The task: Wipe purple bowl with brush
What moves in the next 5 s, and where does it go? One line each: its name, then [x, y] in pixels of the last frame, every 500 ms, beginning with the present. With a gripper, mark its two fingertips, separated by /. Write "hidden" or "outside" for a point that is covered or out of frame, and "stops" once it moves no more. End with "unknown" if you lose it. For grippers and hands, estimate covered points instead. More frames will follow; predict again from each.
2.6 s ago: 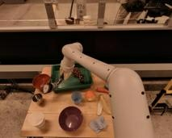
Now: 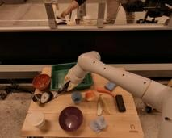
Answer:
black and silver dish brush: [54, 93] [55, 97] [57, 100] [60, 107] [61, 110] [64, 111] [68, 112] [70, 112] [72, 114] [73, 116] [75, 117]
robot's right gripper: [66, 85]/[65, 83] [68, 88]/[67, 86] [70, 92]/[69, 90] [72, 98]/[71, 96] [74, 101]/[73, 100] [77, 102]/[76, 101] [80, 101]/[80, 100] [82, 100]/[81, 100] [83, 101]/[82, 100] [84, 103]/[83, 102] [87, 105]/[86, 104]

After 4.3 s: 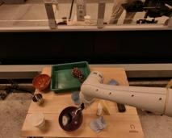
black and silver dish brush: [72, 115] [74, 117] [77, 115] [77, 112] [75, 113] [74, 117] [77, 118] [78, 116] [76, 114] [72, 115] [72, 117]
purple bowl: [71, 119] [71, 119] [74, 118] [76, 117] [75, 118] [74, 120] [74, 120] [74, 120] [72, 121] [69, 123] [68, 125]
robot's right gripper: [84, 103]/[83, 102] [85, 104]/[85, 103] [89, 104]/[88, 103] [88, 99]/[87, 98] [86, 100]/[85, 99] [85, 105]/[84, 104] [89, 105]/[88, 104] [92, 103]/[91, 102] [87, 100]/[86, 99] [83, 101]/[82, 100] [83, 105]/[82, 104]

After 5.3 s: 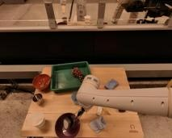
black and silver dish brush: [73, 119] [72, 121] [71, 123] [71, 124] [73, 123] [74, 122] [71, 120] [67, 121] [68, 125] [71, 128] [74, 128]
robot's right gripper: [84, 105]/[83, 104] [85, 105]/[84, 104] [83, 108]/[82, 107] [82, 111]/[81, 110] [86, 111]/[85, 110] [86, 107]/[85, 106] [82, 103]/[81, 103] [77, 105]/[76, 104] [78, 109]/[77, 108] [83, 112]/[82, 111] [88, 112]/[87, 111]

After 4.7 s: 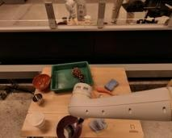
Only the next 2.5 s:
black and silver dish brush: [72, 129] [76, 127] [77, 124] [73, 122] [70, 122] [69, 125]
robot's right gripper: [85, 112]/[84, 111] [89, 111]/[88, 110] [89, 108]/[88, 107] [82, 104]/[81, 104] [79, 105]/[78, 104] [79, 109]/[78, 108]

